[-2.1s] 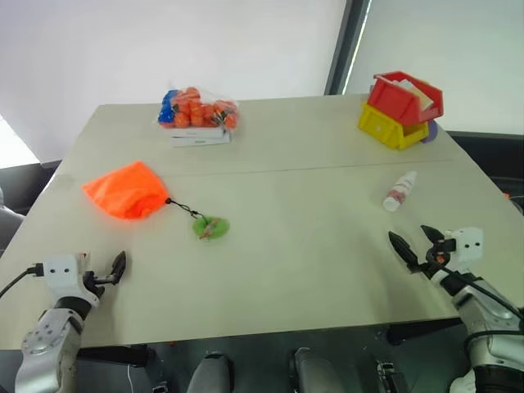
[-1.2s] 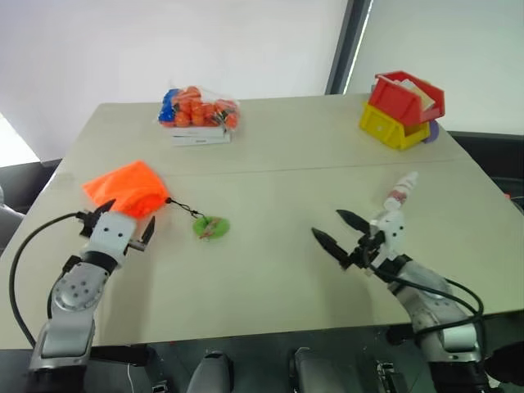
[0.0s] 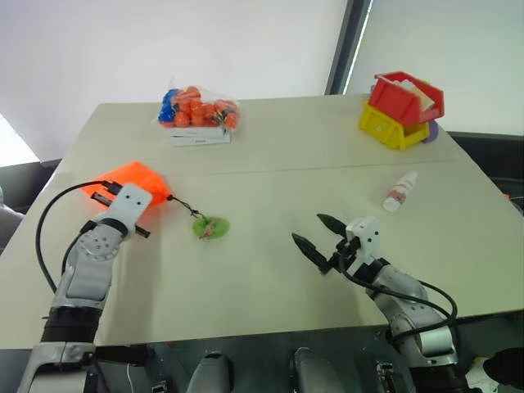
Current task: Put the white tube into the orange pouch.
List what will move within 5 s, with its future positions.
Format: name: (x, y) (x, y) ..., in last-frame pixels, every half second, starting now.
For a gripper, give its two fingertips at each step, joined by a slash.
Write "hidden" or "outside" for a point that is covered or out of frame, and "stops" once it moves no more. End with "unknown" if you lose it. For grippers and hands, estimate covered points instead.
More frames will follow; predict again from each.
orange drawstring pouch: (129, 188) (189, 206) (214, 215) (209, 222) stops
white tube: (400, 192) (400, 192) (400, 192) (400, 192) (401, 188) (363, 183) (286, 250) (264, 238) (244, 225) hidden hidden
green pull ring: (210, 228) (233, 232) (249, 239) stops
left gripper: (140, 205)/(134, 201) (221, 204)/(215, 202) (237, 212)/(232, 211) (222, 229)/(218, 228) (226, 228)/(222, 227) (229, 228)/(225, 227) (236, 229)/(232, 228) (241, 227)/(236, 226) (246, 230)/(242, 229) (245, 235)/(241, 233) (236, 240)/(232, 238)
right gripper: (292, 233)/(317, 214) (309, 218)/(337, 202) (345, 206)/(372, 196) (383, 199)/(409, 194) (392, 196)/(409, 195) (356, 197)/(373, 192) (291, 265)/(305, 251) (266, 251)/(280, 237) (244, 236)/(255, 222) (236, 230)/(247, 216) (237, 237)/(252, 216)

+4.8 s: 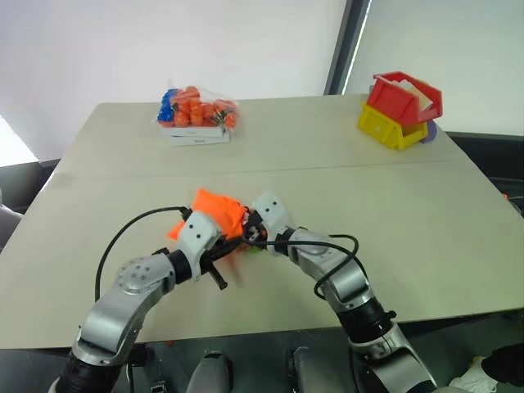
orange drawstring pouch: (210, 220) (211, 224) (206, 227) (207, 226) (208, 226) (211, 225) (213, 224) (214, 224) (213, 222) (211, 228) (207, 239)
green pull ring: (247, 242) (247, 242) (247, 242) (262, 233) (276, 224) (287, 219) stops
left gripper: (244, 237)/(240, 236) (224, 243)/(220, 242) (203, 241)/(199, 240) (205, 239)/(201, 237) (206, 236)/(203, 234) (212, 235)/(208, 232) (218, 233)/(215, 231) (220, 233)/(217, 230) (228, 235)/(225, 232) (230, 256)/(226, 253) (221, 267)/(216, 262)
right gripper: (232, 228)/(244, 211) (245, 251)/(265, 223) (257, 253)/(277, 228) (271, 239)/(285, 223) (285, 225)/(293, 217) (287, 216)/(295, 208) (254, 237)/(261, 230) (234, 249)/(237, 245) (232, 234)/(235, 231) (241, 233)/(244, 229) (266, 240)/(272, 235)

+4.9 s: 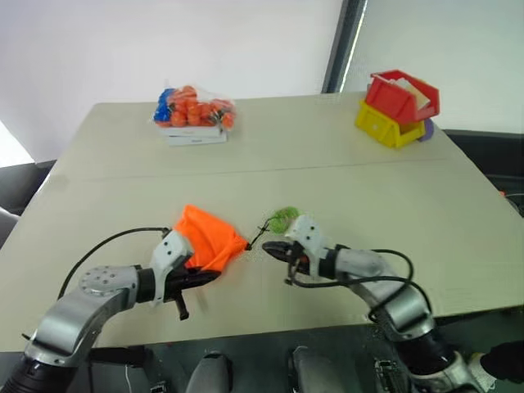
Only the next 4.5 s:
green pull ring: (284, 219) (284, 219) (302, 203) (320, 186) (319, 183) (313, 183) (311, 183) (315, 180) (326, 180) (333, 184)
left gripper: (221, 273)/(218, 271) (219, 242)/(207, 227) (224, 229)/(210, 215) (228, 216)/(212, 204) (259, 218)/(242, 198) (273, 224)/(260, 202) (271, 225)/(264, 211) (265, 224)/(262, 218) (259, 241)/(256, 232) (258, 256)/(252, 237)
right gripper: (262, 246)/(264, 243) (282, 215)/(301, 203) (303, 198)/(315, 190) (324, 180)/(329, 178) (324, 178)/(328, 176) (318, 177)/(321, 175) (316, 176)/(319, 174) (320, 174)/(323, 172) (331, 175)/(335, 173) (337, 180)/(341, 178)

